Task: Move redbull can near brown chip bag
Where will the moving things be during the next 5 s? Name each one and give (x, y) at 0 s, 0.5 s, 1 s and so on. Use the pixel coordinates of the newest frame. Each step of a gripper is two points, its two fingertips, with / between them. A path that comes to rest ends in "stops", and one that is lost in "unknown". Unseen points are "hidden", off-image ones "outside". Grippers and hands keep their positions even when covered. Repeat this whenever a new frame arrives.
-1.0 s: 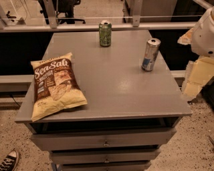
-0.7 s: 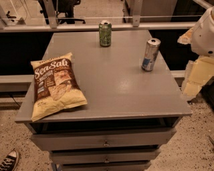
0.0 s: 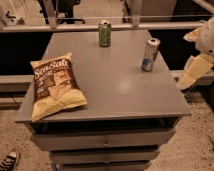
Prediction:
silver and blue Red Bull can: (151, 55) (151, 55) (151, 55) (151, 55) (151, 55) (150, 55) (150, 51) (149, 49) (143, 52) (122, 59) (108, 63)
robot gripper: (179, 87)/(184, 37) (169, 82)/(177, 40) (160, 78)/(170, 43) (150, 74)/(162, 46) (141, 71)/(152, 50) (138, 63)/(143, 54) (139, 58)/(143, 52) (138, 56)/(142, 50) (132, 59)/(135, 52) (112, 66)/(114, 59) (98, 71)/(100, 63)

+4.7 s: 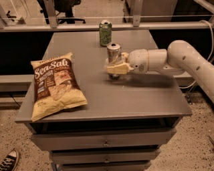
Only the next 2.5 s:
silver and blue Red Bull can: (114, 61) (104, 64) (94, 67) (87, 69) (85, 69) (83, 69)
robot gripper: (105, 68)/(107, 61) (95, 72)/(96, 64) (84, 75)/(86, 67) (77, 78)/(78, 69) (76, 80)/(76, 68) (86, 87)/(81, 61)

